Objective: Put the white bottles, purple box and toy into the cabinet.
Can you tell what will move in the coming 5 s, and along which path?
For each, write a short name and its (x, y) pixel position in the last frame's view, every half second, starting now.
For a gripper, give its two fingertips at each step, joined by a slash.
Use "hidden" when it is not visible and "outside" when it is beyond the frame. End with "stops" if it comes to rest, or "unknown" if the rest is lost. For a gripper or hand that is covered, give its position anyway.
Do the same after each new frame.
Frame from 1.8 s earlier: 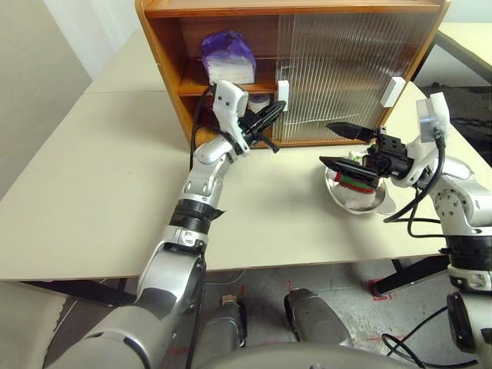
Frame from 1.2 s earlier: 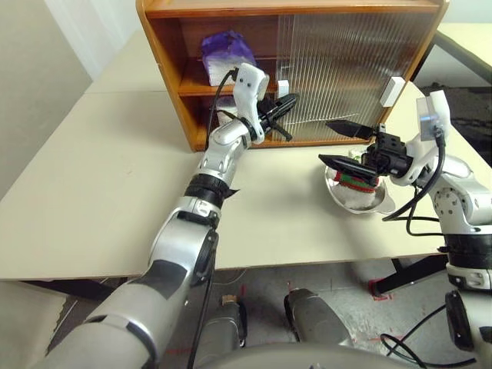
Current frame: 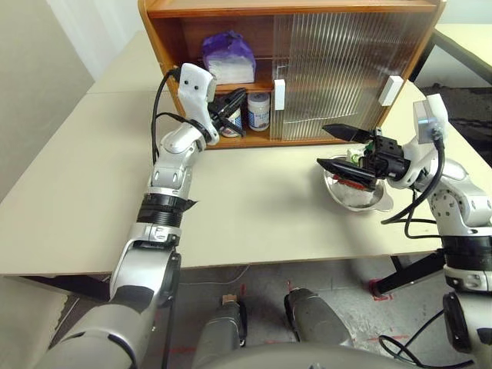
ribbed glass sliding door with white handle: (331, 77) (335, 77) (326, 77) (313, 75) (290, 76) (258, 78) (234, 78) (247, 78) (245, 78) (237, 79) (230, 79)
cracked ribbed glass sliding door with white handle: (344, 77) (347, 77) (340, 76) (329, 75) (329, 75) (335, 76) (346, 77) (361, 78) (358, 78) (351, 78) (344, 78)
white plush toy in red and green sweater: (355, 178) (359, 179) (353, 177) (345, 173) (345, 173) (349, 175) (357, 179) (368, 183) (365, 183) (360, 181) (354, 180)
steel bowl with handles: (355, 184) (359, 185) (353, 183) (345, 179) (345, 179) (349, 181) (357, 185) (369, 190) (366, 189) (360, 188) (355, 187)
left gripper: (244, 88)/(247, 91) (289, 92)/(292, 95) (295, 90)/(298, 92) (283, 88)/(286, 90) (260, 88)/(263, 90) (225, 97)/(228, 99) (190, 108)/(193, 110) (181, 112)/(188, 119) (185, 137)/(208, 163) (195, 151)/(216, 179) (205, 165)/(223, 196)
right gripper: (322, 127)/(316, 160) (322, 128)/(316, 161) (321, 128)/(315, 161) (321, 128)/(315, 161) (320, 128)/(314, 161) (317, 129)/(312, 162) (314, 130)/(310, 163) (319, 125)/(315, 154) (355, 105)/(350, 120) (378, 97)/(375, 108) (401, 89)/(401, 96)

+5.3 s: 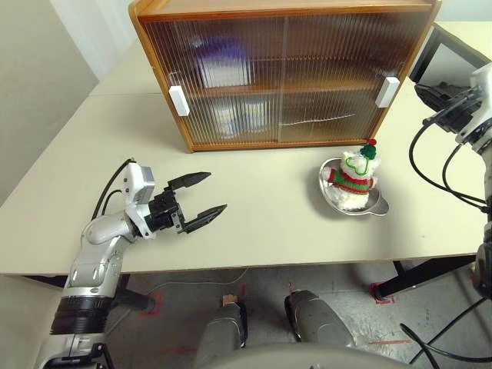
ribbed glass sliding door with white handle: (225, 80) (225, 80) (225, 82) (225, 82) (225, 82) (223, 82) (226, 82) (230, 81) (237, 81) stops
cracked ribbed glass sliding door with white handle: (340, 78) (339, 78) (337, 79) (337, 79) (337, 79) (304, 80) (267, 81) (250, 81) stops
white plush toy in red and green sweater: (351, 179) (351, 178) (350, 178) (350, 178) (350, 178) (349, 179) (353, 182) (355, 183) (360, 184) stops
steel bowl with handles: (351, 187) (351, 186) (350, 186) (350, 186) (350, 186) (349, 187) (353, 189) (355, 191) (361, 192) stops
left gripper: (211, 174)/(228, 205) (217, 164)/(235, 195) (219, 159)/(238, 190) (219, 156)/(238, 187) (218, 154)/(238, 185) (218, 153)/(238, 184) (213, 150)/(234, 181) (212, 149)/(234, 179) (212, 148)/(234, 178) (213, 148)/(234, 180) (215, 151)/(235, 183)
right gripper: (414, 85)/(416, 89) (402, 90)/(404, 93) (390, 93)/(391, 96) (388, 93)/(389, 96) (389, 93)/(390, 97) (356, 89)/(357, 93) (317, 90)/(318, 93) (292, 86)/(293, 89) (344, 93)/(335, 109) (387, 148)/(374, 168) (392, 172)/(375, 191)

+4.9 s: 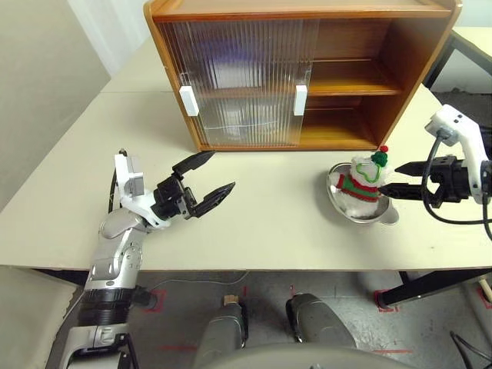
white plush toy in red and green sweater: (360, 184) (361, 188) (361, 188) (357, 189) (363, 138) (357, 94) (356, 64) (355, 58) (355, 57) (362, 53) (362, 53)
right gripper: (394, 170)/(377, 189) (383, 180)/(364, 198) (360, 177)/(343, 193) (353, 184)/(348, 188) (361, 134)/(357, 137) (353, 89)/(350, 92) (351, 58)/(348, 61) (352, 51)/(349, 54) (353, 51)/(350, 55) (360, 43)/(357, 48) (360, 42)/(357, 47)

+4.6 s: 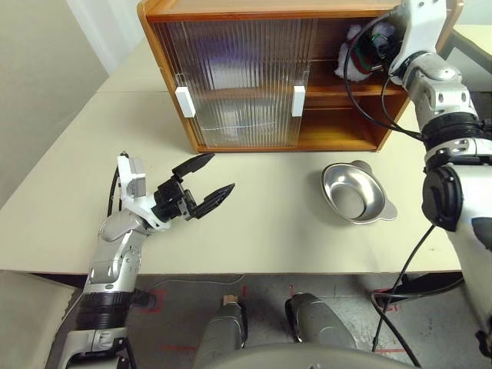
white plush toy in red and green sweater: (364, 52) (362, 53) (360, 54) (355, 55) (350, 58) (350, 60) (354, 60) (358, 61) (358, 62) stops
right gripper: (361, 42)/(358, 46) (360, 42)/(357, 47) (358, 43)/(355, 47) (353, 47)/(350, 52) (348, 49)/(345, 54) (350, 48)/(344, 57) (356, 47)/(345, 59) (362, 45)/(347, 61) (369, 46)/(348, 65) (378, 68)/(357, 89) (401, 147)/(395, 158)

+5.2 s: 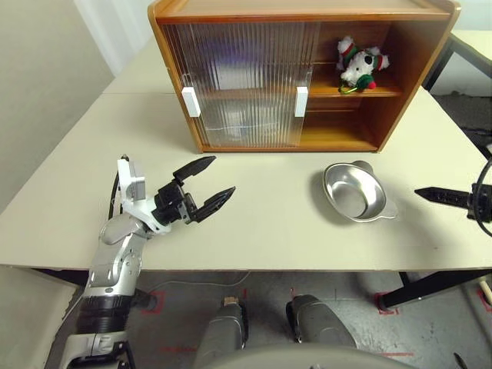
steel bowl with handles: (357, 192) (360, 194) (360, 197) (351, 190) (348, 155) (342, 140) (336, 124) (334, 117) (336, 114) (337, 117) (336, 119)
right gripper: (414, 191)/(416, 193) (403, 206)/(406, 208) (382, 213)/(385, 215) (381, 201)/(382, 203) (374, 167)/(375, 170) (362, 151)/(363, 153) (351, 134)/(351, 136) (345, 126)/(345, 128) (342, 113)/(342, 119) (346, 122)/(347, 127) (330, 124)/(331, 127)

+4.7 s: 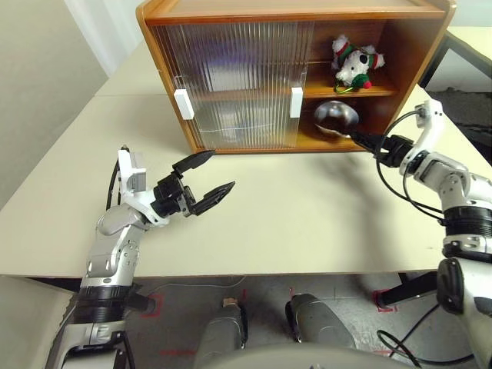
cracked ribbed glass sliding door with white handle: (249, 83) (249, 83) (249, 83) (249, 83) (249, 83) (249, 83) (255, 83) (264, 84) (283, 83) (307, 83) (326, 82)
white plush toy in red and green sweater: (356, 65) (356, 65) (356, 65) (355, 65) (354, 65) (352, 65) (352, 65) (351, 65) (349, 66) (345, 66) (343, 65)
steel bowl with handles: (337, 119) (336, 120) (335, 120) (334, 120) (333, 120) (332, 120) (332, 120) (331, 121) (329, 120) (327, 120) (325, 119)
right gripper: (349, 132)/(351, 136) (317, 118)/(318, 121) (285, 104)/(286, 107) (276, 96)/(277, 99) (280, 93)/(281, 96) (284, 90)/(284, 93) (291, 87)/(291, 91) (300, 86)/(300, 89) (319, 84)/(319, 87) (342, 83)/(342, 86) (363, 81)/(363, 84)

